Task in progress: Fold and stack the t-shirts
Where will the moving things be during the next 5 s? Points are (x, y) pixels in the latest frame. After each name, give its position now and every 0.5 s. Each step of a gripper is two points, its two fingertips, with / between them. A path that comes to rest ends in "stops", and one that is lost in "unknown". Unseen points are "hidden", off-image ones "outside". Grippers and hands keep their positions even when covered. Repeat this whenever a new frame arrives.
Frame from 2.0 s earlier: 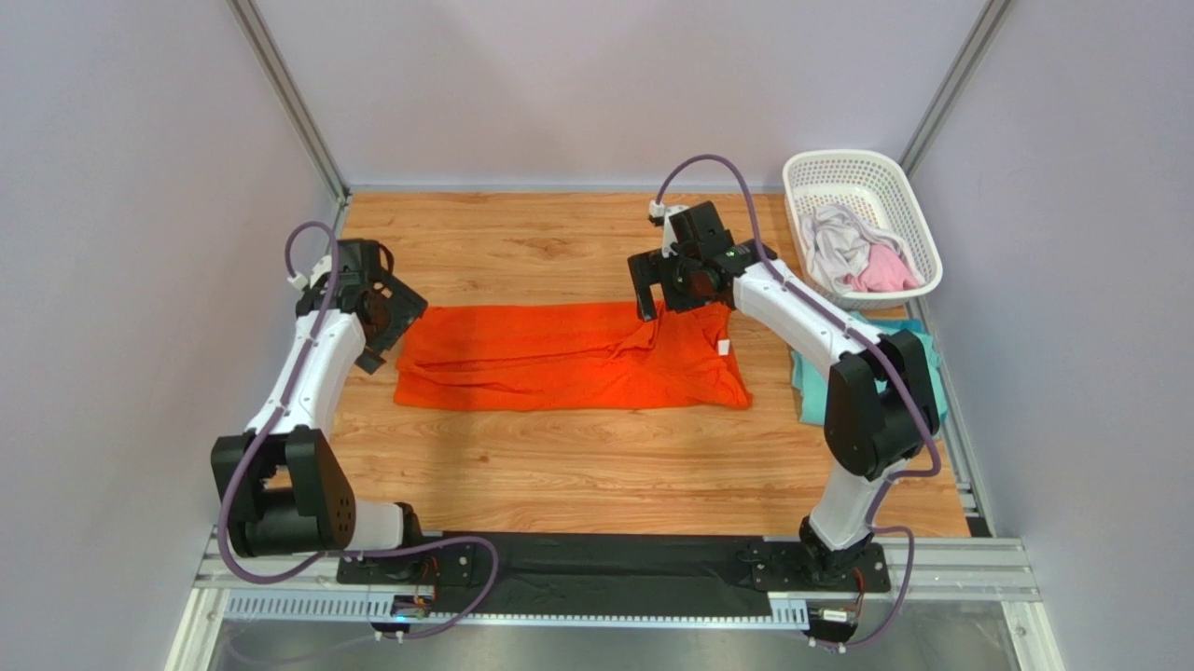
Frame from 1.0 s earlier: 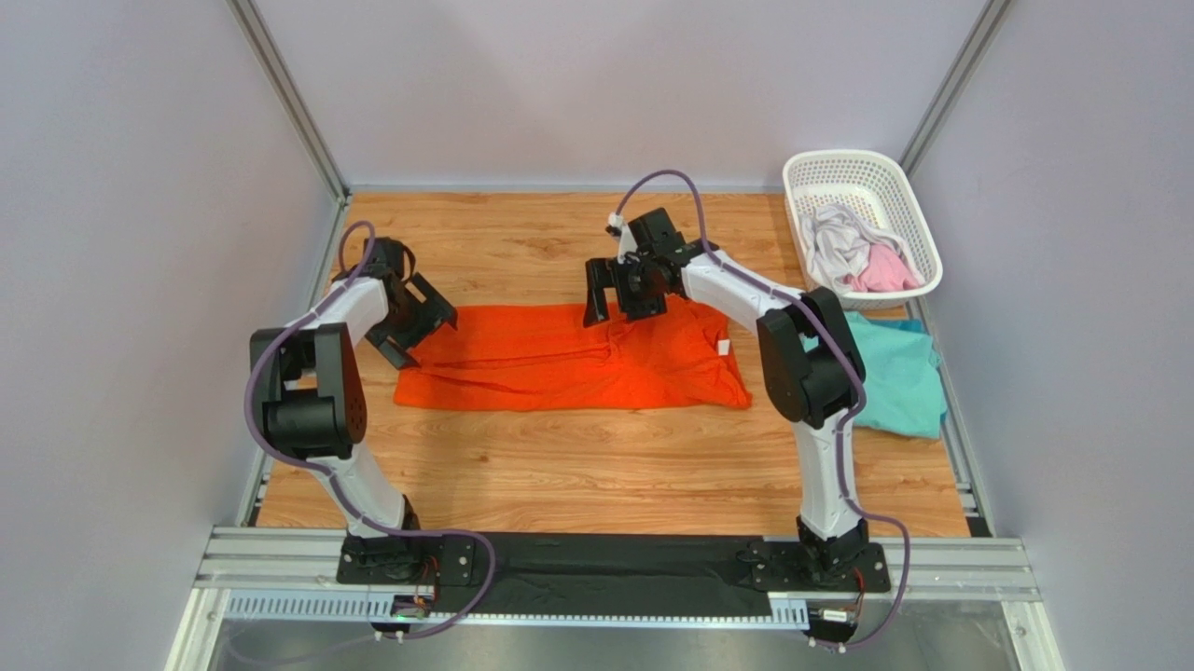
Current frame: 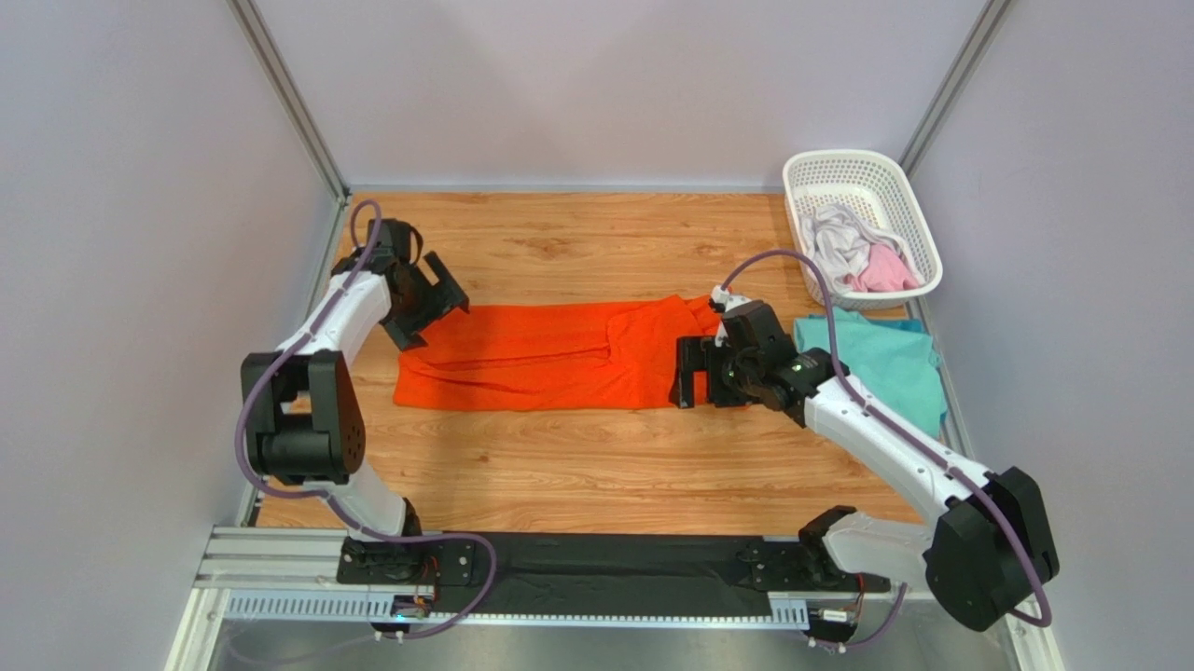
orange t-shirt: (575, 358) (576, 358) (592, 369) (605, 398) (608, 404) (608, 404) (617, 376) (627, 360) stops
robot's left gripper: (428, 342)/(467, 311) (463, 355)/(500, 328) (509, 420)/(548, 397) (557, 503)/(598, 480) (528, 478)/(576, 462) (508, 489)/(555, 483) (517, 482)/(560, 481) (518, 492)/(563, 493) (542, 503)/(573, 503) (560, 496)/(572, 496) (562, 500)/(562, 500)
robot's right gripper: (671, 397)/(720, 394) (657, 375)/(704, 378) (654, 324)/(698, 330) (626, 284)/(667, 286) (616, 302)/(660, 293) (610, 392)/(657, 383) (617, 350)/(663, 343) (631, 342)/(680, 334) (673, 459)/(722, 455) (661, 493)/(700, 486) (674, 495)/(690, 493)

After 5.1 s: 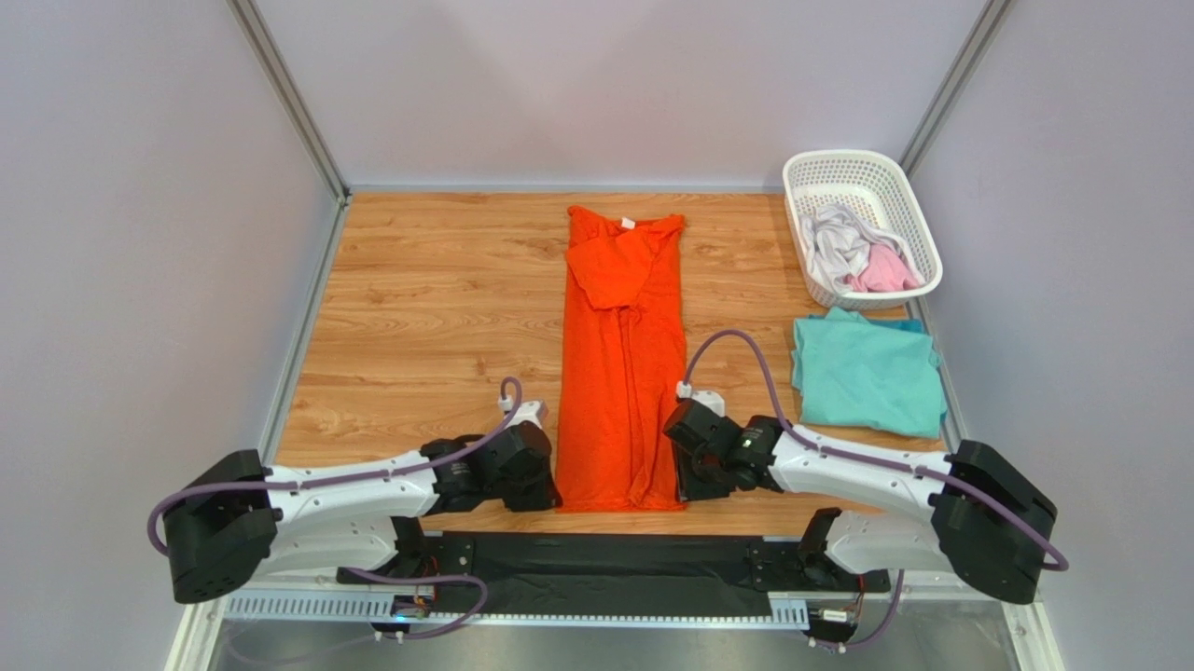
orange t-shirt: (623, 362) (624, 372) (625, 380) (625, 359) (625, 335) (625, 327) stops
robot's left gripper: (560, 501)/(560, 501) (558, 505)/(558, 505) (557, 514)/(557, 514) (570, 457)/(570, 457) (574, 383)/(574, 383) (575, 356)/(575, 356) (585, 346)/(585, 346) (558, 343)/(593, 333) (523, 364)/(569, 353) (533, 420)/(571, 410) (555, 420)/(574, 414)
robot's right gripper: (678, 496)/(691, 495) (690, 510)/(690, 510) (685, 516)/(685, 516) (677, 445)/(677, 445) (679, 374)/(679, 374) (678, 338)/(678, 338) (680, 340)/(680, 340) (676, 328)/(686, 330) (651, 350)/(696, 351) (666, 405)/(709, 415) (675, 412)/(698, 419)

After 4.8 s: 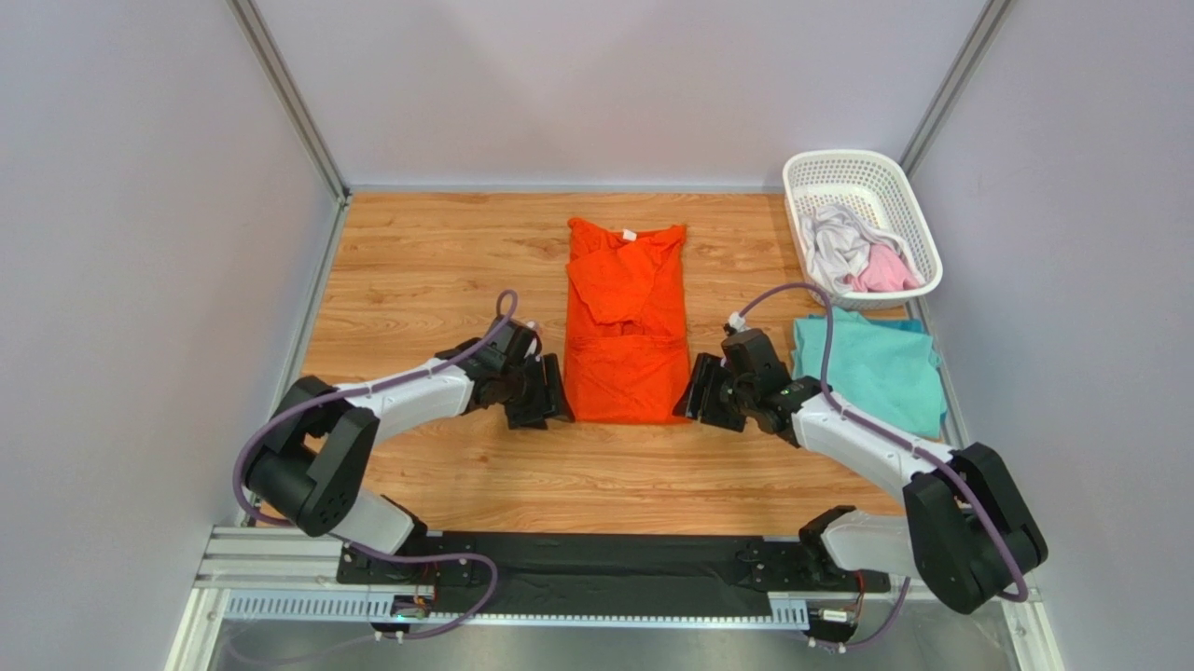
orange t-shirt: (625, 324) (625, 328) (622, 357) (621, 402) (620, 408) (618, 404) (616, 401) (619, 395) stops
robot's left gripper: (547, 425)/(574, 418) (571, 419)/(571, 419) (561, 436)/(561, 436) (540, 445)/(540, 445) (535, 408)/(535, 408) (543, 367)/(543, 367) (549, 347)/(549, 347) (564, 329)/(564, 329) (559, 326)/(584, 317) (541, 317)/(586, 302) (579, 338)/(620, 324)
robot's right gripper: (675, 410)/(700, 417) (677, 415)/(687, 418) (677, 439)/(677, 439) (681, 475)/(681, 475) (677, 456)/(677, 456) (684, 407)/(684, 407) (679, 380)/(679, 380) (681, 367)/(681, 367) (673, 336)/(696, 356) (668, 331)/(700, 348) (647, 337)/(681, 355)

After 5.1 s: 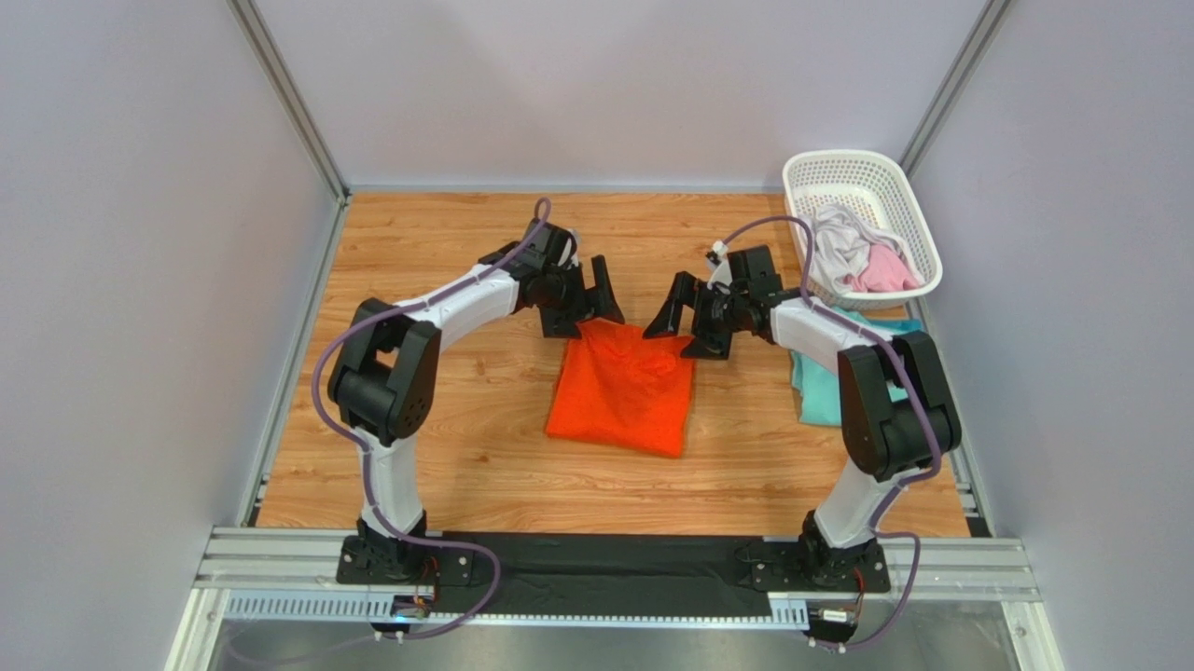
orange t-shirt: (621, 388) (627, 380) (627, 378) (627, 378) (627, 378) (625, 378) (646, 387) (723, 397) (796, 374) (824, 356) (835, 351)
robot's left gripper: (583, 334)/(623, 320) (573, 337)/(613, 321) (515, 319)/(562, 304) (435, 412)/(482, 390) (431, 431)/(479, 408) stops
robot's right gripper: (646, 334)/(681, 351) (649, 325)/(683, 344) (690, 292)/(739, 300) (718, 365)/(768, 377) (671, 376)/(718, 382) (657, 382)/(685, 381) (673, 386)/(674, 386) (761, 387)/(762, 387) (827, 351)/(828, 350) (837, 324)/(838, 324) (863, 324)/(864, 323)

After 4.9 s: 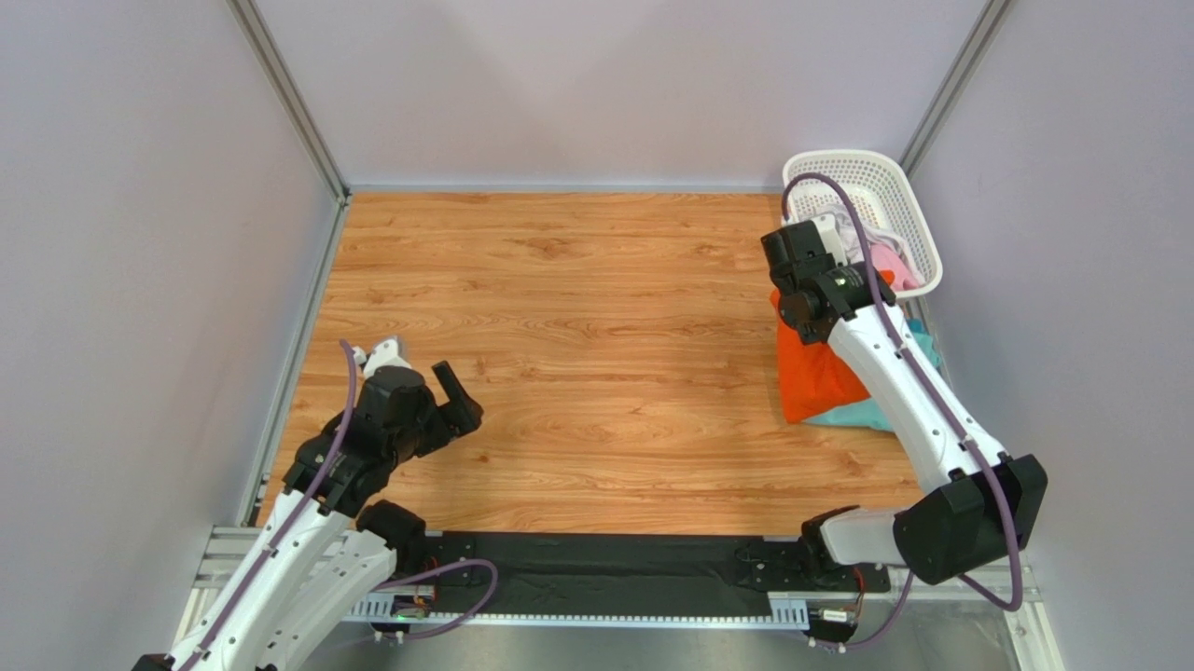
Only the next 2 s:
orange t-shirt: (832, 350) (847, 355) (857, 363) stops
robot's right gripper: (856, 323)/(857, 322) (891, 336)/(893, 336) (901, 351)/(929, 355) (895, 348)/(950, 368) (836, 321)/(888, 350)

